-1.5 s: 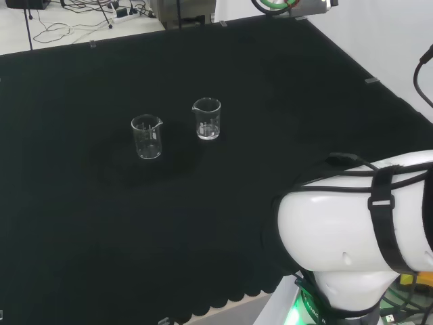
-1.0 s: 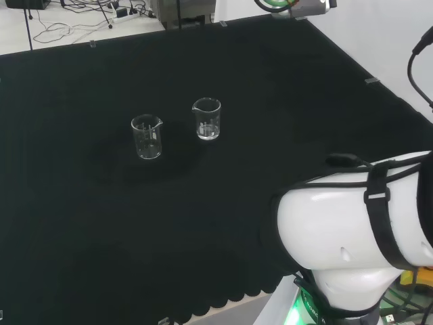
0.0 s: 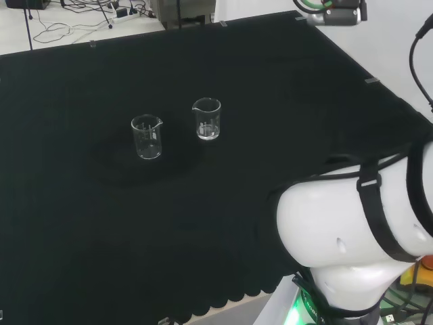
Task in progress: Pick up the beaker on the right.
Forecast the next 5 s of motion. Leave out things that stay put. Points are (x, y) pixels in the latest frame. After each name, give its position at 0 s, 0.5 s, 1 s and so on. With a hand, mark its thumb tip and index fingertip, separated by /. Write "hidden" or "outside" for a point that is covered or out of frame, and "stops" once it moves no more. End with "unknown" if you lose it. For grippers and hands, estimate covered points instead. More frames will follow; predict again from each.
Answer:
white and black robot hand: outside outside outside (242, 73)/(245, 48) (236, 85)/(238, 60) (227, 99)/(226, 74) (221, 106)/(218, 80) (221, 109)/(218, 83) (220, 114)/(215, 87) (216, 119)/(209, 91) (213, 121)/(206, 91)

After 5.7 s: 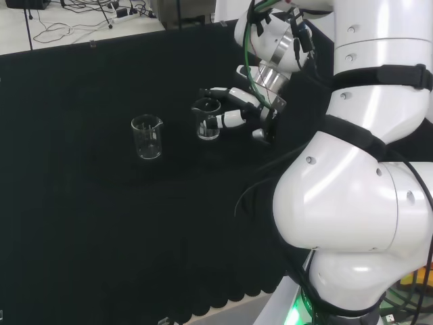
glass beaker with clear liquid: (207, 119) (207, 119) (207, 119) (206, 120) (203, 121) (204, 120) (203, 119) (199, 118) (197, 118) stops
white and black robot hand: (207, 123)/(200, 93) (211, 123)/(206, 92) (209, 124)/(204, 93) (206, 125)/(201, 95) (200, 126)/(195, 96) (202, 125)/(197, 99) (200, 125)/(195, 99) (197, 126)/(191, 98) (194, 126)/(188, 97) (189, 126)/(184, 97) (189, 125)/(186, 100)

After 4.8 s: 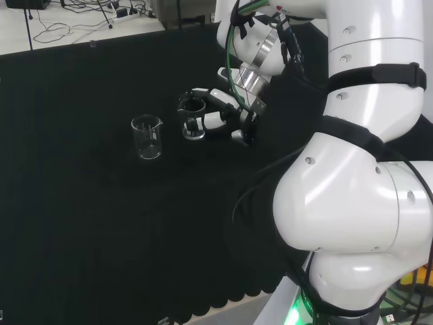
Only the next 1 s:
glass beaker with clear liquid: (193, 118) (198, 120) (203, 101)
white and black robot hand: (187, 125)/(182, 97) (191, 124)/(191, 104) (196, 107)/(196, 83)

